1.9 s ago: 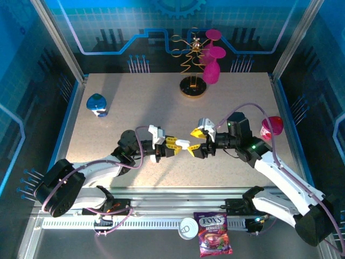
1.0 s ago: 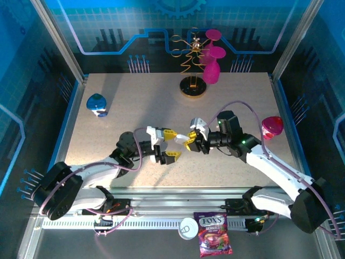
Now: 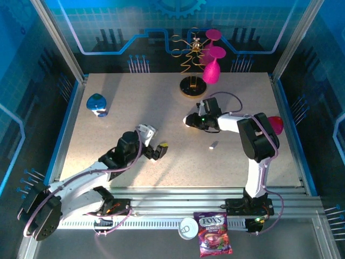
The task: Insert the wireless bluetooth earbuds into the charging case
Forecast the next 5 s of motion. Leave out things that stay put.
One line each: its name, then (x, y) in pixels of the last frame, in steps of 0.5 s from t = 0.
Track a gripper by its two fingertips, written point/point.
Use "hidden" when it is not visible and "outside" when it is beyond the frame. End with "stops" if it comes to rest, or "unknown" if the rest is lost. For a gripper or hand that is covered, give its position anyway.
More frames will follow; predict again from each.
white oval charging case: (154, 158) hidden hidden hidden (175, 143) (177, 143) (180, 142) (184, 137) (185, 125) stops
robot's left gripper: (151, 132)/(166, 144) (144, 145)/(161, 151) (148, 154)/(160, 159) (151, 158)/(158, 160) (164, 148)/(170, 152) (179, 142)/(182, 148) (180, 143)/(183, 149) (174, 133)/(184, 152) (177, 123)/(187, 141) (181, 122)/(188, 136) (183, 123)/(187, 132)
robot's right gripper: (187, 122)/(191, 124) (195, 116)/(207, 117) (197, 123)/(209, 122) (197, 122)/(209, 121) (197, 125)/(207, 126) (190, 138)/(195, 142) (186, 144)/(187, 145) (189, 138)/(190, 140) (191, 125)/(191, 127) stops

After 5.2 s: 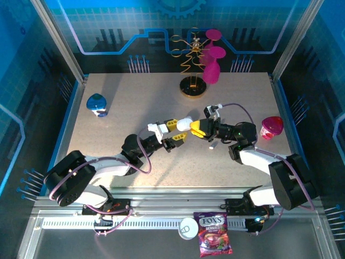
white oval charging case: (184, 125) (184, 125) (184, 126) (184, 128) (184, 131) (184, 135) (184, 137) (184, 137) (183, 136) stops
robot's left gripper: (183, 123)/(188, 132) (182, 123)/(188, 133) (183, 124)/(187, 131) (184, 126)/(187, 132) (180, 129)/(182, 135) (183, 135)/(184, 141) (183, 136)/(183, 142) (183, 138)/(183, 145) (183, 136)/(183, 143) (181, 134)/(181, 141) (180, 135)/(181, 141)
robot's right gripper: (191, 126)/(190, 127) (191, 126)/(190, 127) (191, 127)/(190, 128) (194, 123)/(190, 129) (196, 127)/(197, 121) (184, 145)/(189, 130) (187, 139)/(193, 127) (190, 133)/(195, 123) (192, 138)/(198, 125) (214, 125)/(226, 126) (215, 133)/(223, 137)

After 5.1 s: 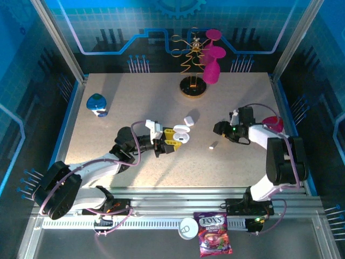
white oval charging case: (181, 135) (181, 135) (181, 135) (181, 135) (181, 135) (181, 135) (181, 135) (179, 133) (178, 132) (178, 130) (182, 124)
robot's left gripper: (180, 135)/(181, 142) (180, 135)/(181, 142) (180, 136)/(181, 142) (180, 136)/(181, 142) (180, 136)/(181, 142) (180, 136)/(181, 142) (180, 136)/(181, 142) (178, 134)/(180, 140) (177, 132)/(178, 139) (176, 132)/(178, 138) (180, 124)/(183, 129)
robot's right gripper: (214, 131)/(222, 135) (214, 122)/(221, 126) (214, 122)/(221, 126) (215, 122)/(218, 124) (215, 122)/(218, 125) (215, 122)/(218, 124) (216, 123)/(217, 124) (218, 124)/(220, 125) (221, 126)/(223, 127) (221, 125)/(223, 126) (213, 122)/(215, 122)

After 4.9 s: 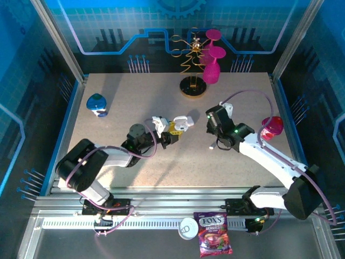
white oval charging case: (181, 125) (189, 120) (189, 120) (190, 120) (190, 120) (188, 122) (185, 123) (183, 125) stops
white wireless earbud: hidden hidden hidden hidden hidden (185, 125) (182, 126) (181, 128) stops
robot's left gripper: (179, 126)/(182, 131) (187, 121)/(190, 126) (190, 121)/(193, 126) (190, 121)/(193, 126) (190, 121)/(193, 126) (186, 123)/(190, 128) (182, 124)/(186, 130) (181, 126)/(184, 132) stops
robot's right gripper: (215, 122)/(217, 123) (200, 121)/(202, 121) (192, 120)/(194, 120) (191, 120)/(192, 120) (187, 120)/(194, 121) (204, 120)/(214, 122) (210, 142)/(218, 144) (204, 141)/(213, 139) (203, 145)/(212, 144) (204, 149)/(213, 148) (206, 146)/(214, 145)

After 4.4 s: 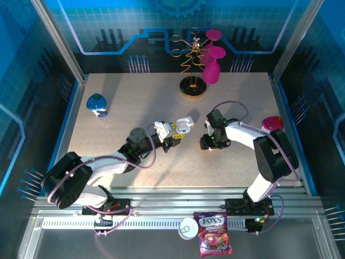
white wireless earbud: (211, 147) (211, 148) (211, 149) (211, 149) hidden hidden (187, 132) stops
robot's right gripper: (204, 147)/(213, 146) (206, 147)/(215, 146) (207, 148)/(212, 147) (209, 148)/(212, 148) (207, 141)/(210, 141) (195, 134)/(198, 134) (187, 128)/(189, 128) (187, 129)/(189, 129) (187, 129)/(189, 129) (186, 128)/(192, 128) (186, 119)/(197, 120)

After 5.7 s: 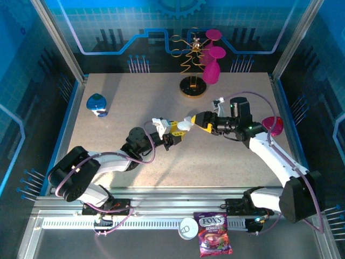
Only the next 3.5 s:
white oval charging case: (184, 127) (185, 124) (185, 122) (194, 129) (204, 136) (206, 137) stops
robot's left gripper: (182, 125)/(185, 131) (183, 123)/(186, 129) (180, 119)/(187, 130) (172, 128)/(182, 144) (168, 136)/(178, 153) (149, 121)/(164, 132) (120, 124)/(139, 128) (112, 121)/(130, 121)
robot's right gripper: (192, 121)/(199, 126) (188, 124)/(189, 128) (188, 124)/(189, 125) (200, 129)/(201, 132) (204, 136)/(207, 139) (213, 125)/(227, 129) (223, 128)/(242, 126) (225, 121)/(243, 120)

